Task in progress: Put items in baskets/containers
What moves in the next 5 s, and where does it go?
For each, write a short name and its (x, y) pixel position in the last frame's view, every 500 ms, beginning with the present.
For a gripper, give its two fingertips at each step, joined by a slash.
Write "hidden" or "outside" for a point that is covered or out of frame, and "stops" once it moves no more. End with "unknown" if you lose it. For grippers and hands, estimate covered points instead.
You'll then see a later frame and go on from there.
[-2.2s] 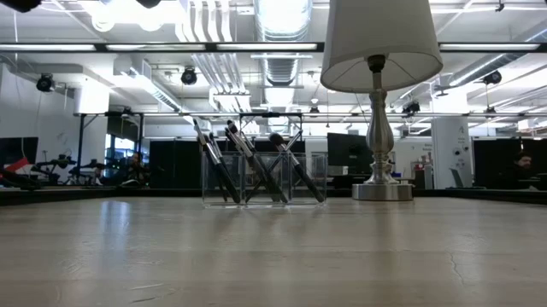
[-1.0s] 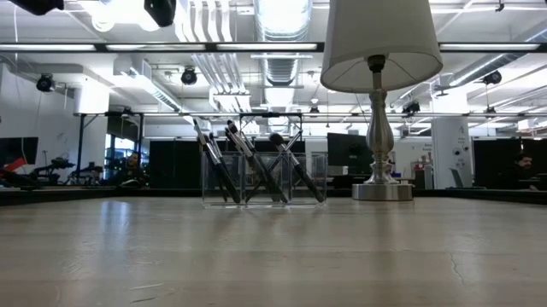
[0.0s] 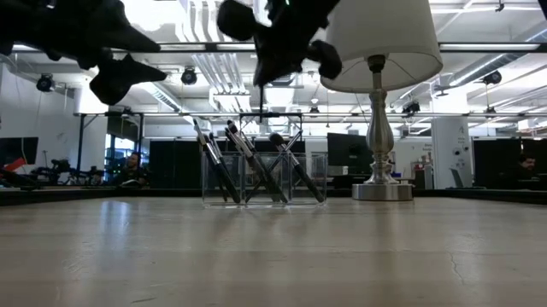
thin makeup brush: (262, 85) (273, 151) (271, 159) (264, 166) stops
robot's left gripper: (164, 75)/(161, 50) (153, 74)/(147, 49) (148, 66)/(141, 38) (146, 58)/(139, 29) (145, 57)/(138, 28) (135, 61)/(125, 32) (142, 95)/(136, 70) (142, 96)/(137, 72) stops
robot's right gripper: (255, 80)/(256, 80) (274, 137)/(275, 137) (268, 144)/(270, 145) (254, 133)/(265, 136) (255, 29)/(266, 40) (281, 12)/(287, 28) (310, 71)/(315, 83) (324, 56)/(327, 70) outside/(337, 10) (426, 7)/(415, 20) (437, 65)/(425, 74)

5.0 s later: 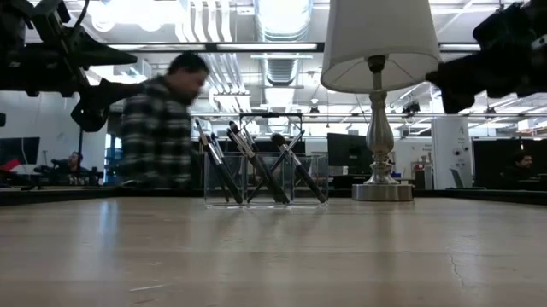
robot's right gripper: (437, 65)/(425, 74) (439, 95)/(428, 102) stops

